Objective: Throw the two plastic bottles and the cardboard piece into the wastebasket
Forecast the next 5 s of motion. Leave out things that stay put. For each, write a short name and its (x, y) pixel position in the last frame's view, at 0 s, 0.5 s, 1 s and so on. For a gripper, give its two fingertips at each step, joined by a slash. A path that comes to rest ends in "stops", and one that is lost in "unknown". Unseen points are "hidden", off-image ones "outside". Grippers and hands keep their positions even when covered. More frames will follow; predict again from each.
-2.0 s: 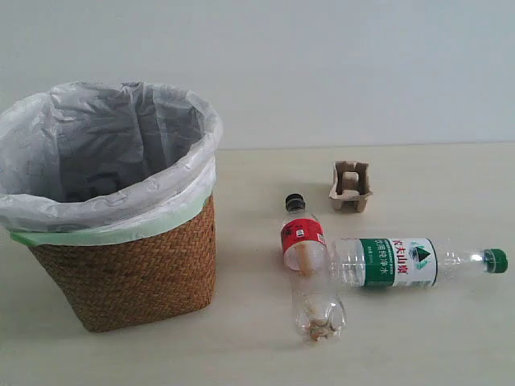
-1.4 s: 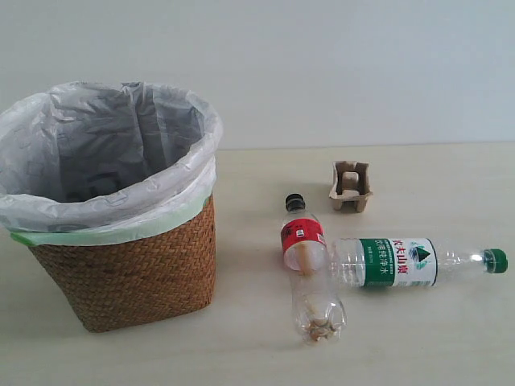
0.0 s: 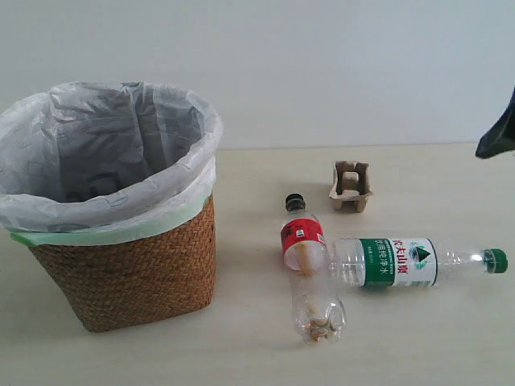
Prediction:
green-label water bottle: (414, 262) (414, 262) (412, 258) (414, 259) (426, 305) hidden hidden (228, 50) hidden hidden hidden
red-label cola bottle: (311, 272) (311, 272) (311, 272) (311, 272) (279, 272) (251, 272) (241, 272) stops
robot's right gripper: (486, 145)/outside (448, 207)/outside (426, 240)/(495, 291) (422, 231)/(484, 283) (438, 255)/(462, 273) (498, 36)/outside outside outside outside (293, 82)/(371, 83) (319, 222)/(363, 218)

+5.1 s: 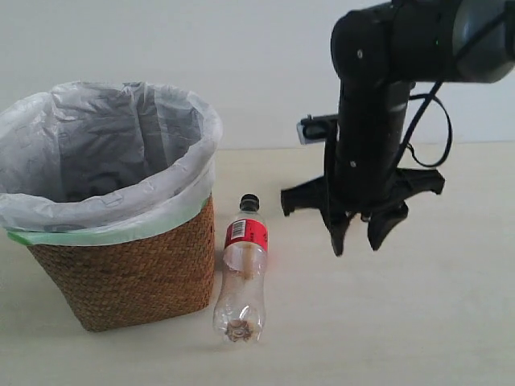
red-label cola bottle: (242, 272) (242, 272) (242, 272) (242, 272) (245, 272) (291, 272) (437, 128) (361, 54) (131, 85) (83, 185) (81, 185)
robot's right gripper: (335, 249)/(369, 244) (309, 307)/(310, 307) (250, 312)/(323, 292) (208, 307)/(282, 293) (213, 318)/(276, 304) (272, 321)/(315, 304) (413, 137)/(474, 119) (363, 140)/(420, 137) outside/(191, 29) (149, 53)/(251, 73) (316, 139)/(402, 126)

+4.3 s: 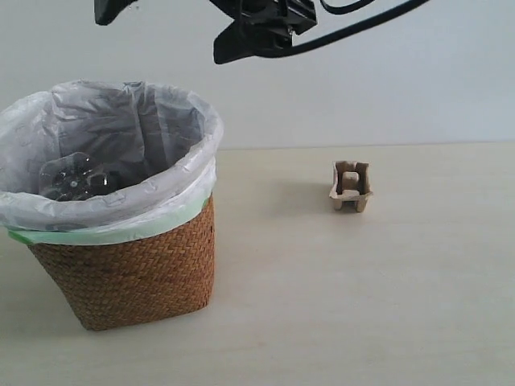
brown cardboard piece: (351, 187) (351, 187) (351, 187) (351, 187) (354, 185) (396, 158) (315, 107) (201, 53) hidden hidden hidden
robot's right gripper: (98, 11)/(208, 52) (293, 106)/(387, 89) (335, 161)/(407, 162) (329, 179)/(390, 184) (337, 195)/(370, 198) (365, 184)/(390, 182) (474, 106)/(509, 94) (185, 36)/(228, 60) (157, 39)/(237, 66) (264, 38)/(264, 38) (363, 16)/(363, 16)

